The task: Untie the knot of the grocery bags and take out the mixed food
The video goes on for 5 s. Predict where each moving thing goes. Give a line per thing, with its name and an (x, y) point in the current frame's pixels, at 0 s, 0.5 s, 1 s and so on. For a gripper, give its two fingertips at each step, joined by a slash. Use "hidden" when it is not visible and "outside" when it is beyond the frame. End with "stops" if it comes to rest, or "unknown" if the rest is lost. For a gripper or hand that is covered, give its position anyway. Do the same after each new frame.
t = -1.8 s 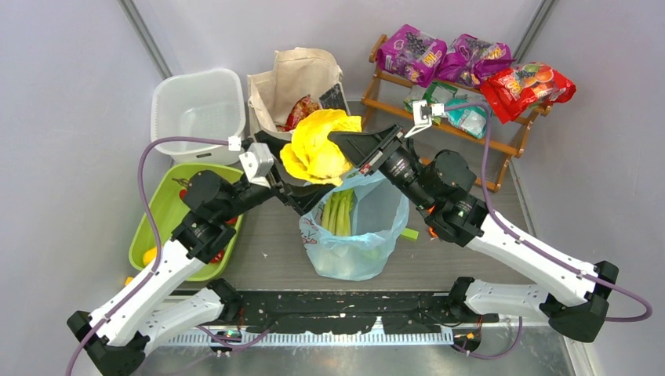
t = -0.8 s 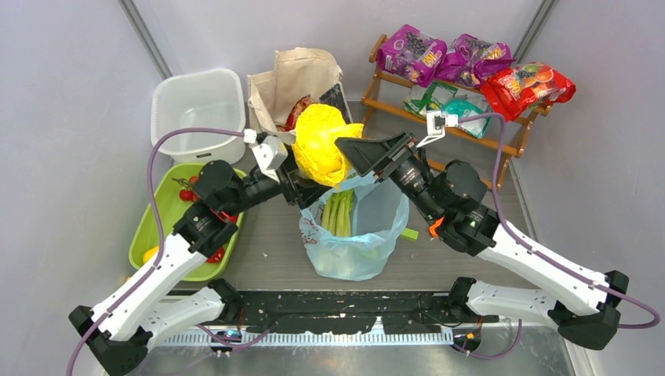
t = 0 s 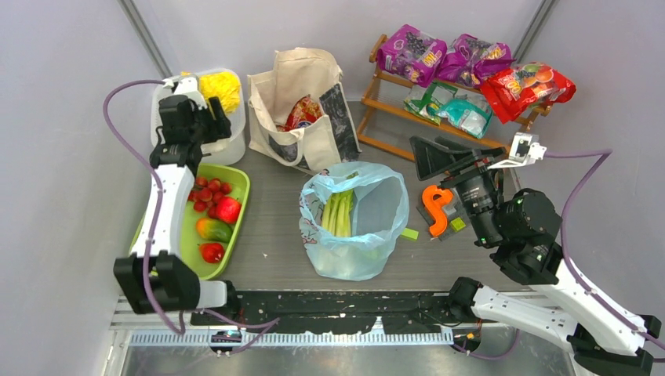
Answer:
yellow napa cabbage: (217, 98) (212, 89) (211, 91) (218, 113) hidden (219, 114) stops
robot's left gripper: (205, 126)/(227, 122) (193, 107)/(213, 100) (202, 112)/(223, 104) (200, 109)/(227, 99) (221, 108)/(250, 100) (250, 133)/(281, 138) (312, 180)/(326, 213) (333, 201)/(342, 237) (349, 213)/(353, 252) (358, 225)/(362, 258) (341, 300)/(341, 301)
robot's right gripper: (410, 135)/(434, 136) (400, 144)/(428, 144) (397, 150)/(427, 151) (397, 150)/(427, 151) (392, 164)/(423, 159) (376, 182)/(405, 168) (362, 189)/(389, 175) (381, 176)/(412, 168) (383, 179)/(414, 171) (374, 188)/(402, 175) (341, 217)/(359, 202)

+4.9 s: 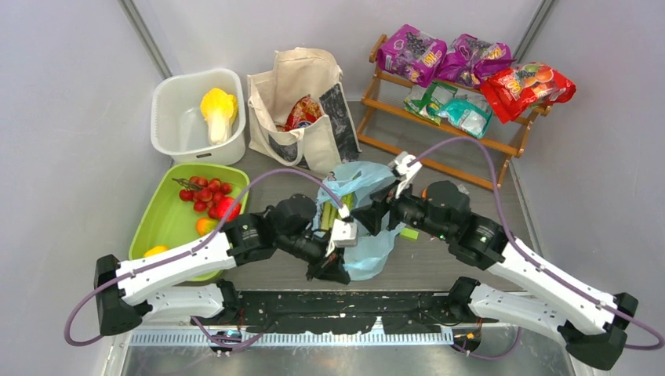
light blue plastic bag: (359, 220) (358, 225) (356, 230) (354, 229) (353, 228) (353, 228) (350, 230) (349, 228) (347, 225) (346, 222) (345, 219)
robot's left gripper: (350, 281)/(350, 282) (333, 322)/(333, 323) (335, 318)/(335, 318) (338, 316)/(338, 317) (340, 316)/(340, 316) (341, 271)/(344, 305) (324, 200)/(339, 235) (304, 191)/(328, 212) (319, 203)/(330, 208) (317, 185)/(317, 185) (314, 185)/(315, 185)
robot's right gripper: (351, 212)/(369, 196) (343, 219)/(370, 207) (352, 242)/(379, 231) (332, 231)/(359, 220) (333, 227)/(351, 222) (345, 213)/(346, 213) (350, 200)/(351, 200) (352, 210)/(352, 210) (352, 220)/(354, 220) (337, 229)/(353, 226) (319, 217)/(345, 214)

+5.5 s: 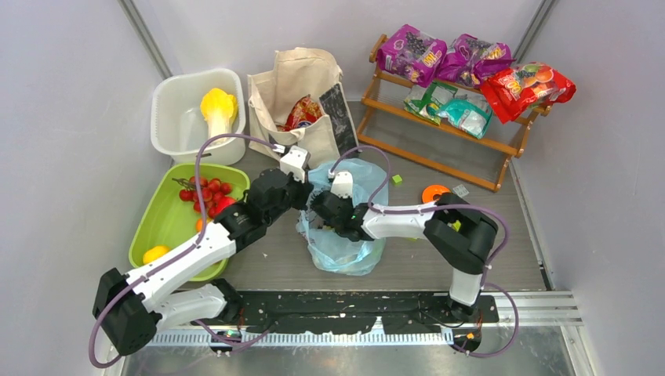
light blue plastic bag: (344, 217) (351, 217) (356, 219) (363, 220) stops
celery bunch: (335, 220) (344, 217) (349, 216) (353, 207) (360, 184) (353, 169) (345, 171) (341, 176) (329, 170) (249, 121) (205, 95)
robot's left gripper: (311, 184)/(312, 185) (311, 179)/(311, 179) (306, 173)/(306, 173) (300, 167)/(317, 172) (290, 161)/(318, 179) (334, 154)/(349, 170) (345, 143)/(354, 161) (354, 152)/(364, 165) (346, 152)/(349, 154) (236, 88)/(243, 89) (195, 64)/(202, 65)
robot's right gripper: (332, 212)/(340, 211) (344, 209)/(346, 209) (351, 222)/(351, 221) (361, 222)/(361, 221) (365, 195)/(366, 194) (358, 166)/(359, 165) (349, 176)/(350, 175) (340, 185)/(341, 184) (333, 198)/(350, 170) (355, 187)/(380, 158) (357, 194)/(381, 165)

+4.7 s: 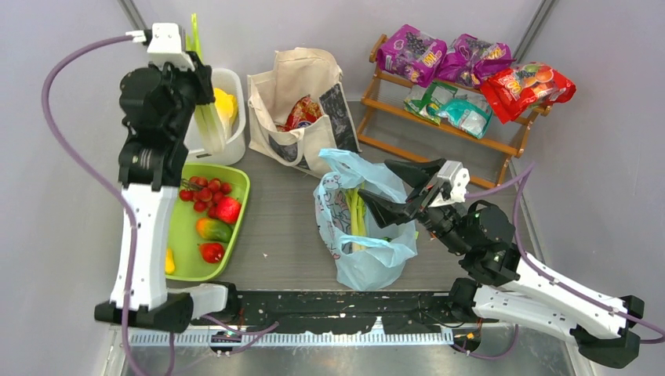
light blue plastic bag: (365, 221) (365, 221) (365, 221) (365, 221) (365, 221) (365, 221) (365, 221) (366, 221) (370, 228) (374, 238) (375, 246)
celery bunch: (206, 96) (204, 94) (201, 95) (199, 103) (207, 109) stops
celery bunch: (357, 220) (357, 220) (357, 220) (357, 220) (357, 220) (357, 220) (357, 220) (357, 220) (361, 228) (365, 240) (362, 245)
robot's left gripper: (201, 65)/(208, 65) (197, 60)/(204, 62) (195, 65)/(201, 66) (169, 71)/(199, 74) (176, 72)/(208, 72) (231, 91)/(262, 93) (254, 136)/(285, 144) (323, 192)/(337, 225) (360, 249)/(360, 265) (346, 324)/(346, 325) (344, 329)/(343, 330)
robot's right gripper: (359, 189)/(383, 160) (351, 196)/(375, 169) (344, 203)/(367, 176) (339, 205)/(361, 179) (344, 203)/(367, 177) (359, 195)/(386, 176) (361, 211)/(380, 199) (359, 220)/(378, 212) (359, 223)/(381, 216) (363, 236)/(392, 229) (368, 243)/(393, 235)

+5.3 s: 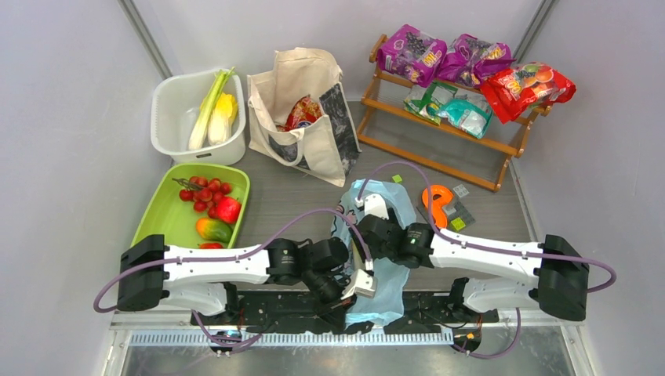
light blue plastic bag: (375, 250) (374, 251) (371, 247) (369, 242) (370, 239) (372, 239) (373, 239) (372, 235) (371, 229) (374, 228) (377, 227)
celery bunch: (361, 248) (360, 248) (359, 246) (359, 242) (360, 239) (363, 238) (366, 238) (368, 235) (370, 230) (373, 229) (375, 227)
robot's left gripper: (344, 328)/(344, 329) (344, 327)/(344, 328) (345, 326)/(345, 327) (345, 325)/(345, 326) (343, 266)/(346, 295) (321, 189)/(341, 215) (341, 179)/(363, 197) (361, 187)/(363, 189) (328, 167)/(328, 168) (313, 173)/(314, 173) (325, 172)/(326, 172)
robot's right gripper: (362, 248)/(385, 236) (349, 244)/(367, 236) (352, 235)/(364, 231) (353, 230)/(364, 227) (352, 226)/(355, 225) (352, 228)/(354, 226) (352, 230)/(354, 229) (355, 229)/(358, 228) (371, 233)/(373, 232) (379, 232)/(381, 230) (370, 222)/(372, 220)

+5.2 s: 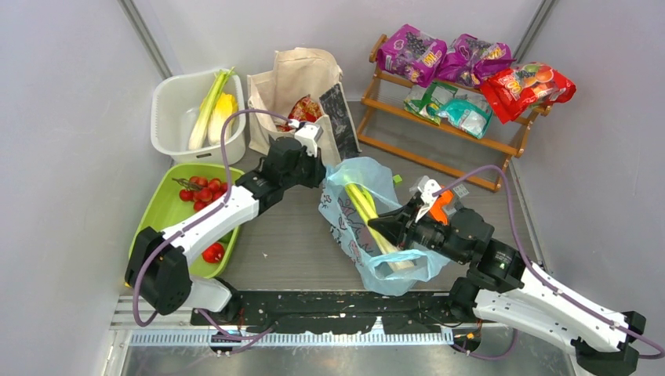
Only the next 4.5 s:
celery bunch: (376, 226) (370, 228) (367, 231) (363, 235) (365, 215) (363, 189) (347, 153) (325, 150) (322, 149) (313, 144)
robot's left gripper: (325, 171)/(326, 171) (329, 155)/(330, 155) (330, 152)/(330, 152) (332, 152)/(332, 152) (335, 160)/(335, 160) (311, 153)/(336, 164) (309, 159)/(326, 180) (331, 166)/(337, 186) (339, 169)/(341, 180) (336, 173)/(337, 176)
robot's right gripper: (370, 220)/(372, 218) (364, 231)/(366, 229) (363, 240)/(365, 238) (362, 244)/(364, 242) (370, 225)/(371, 222) (367, 188)/(370, 185) (344, 160)/(347, 157) (322, 157)/(324, 154) (320, 155)/(322, 152) (315, 163)/(338, 141)

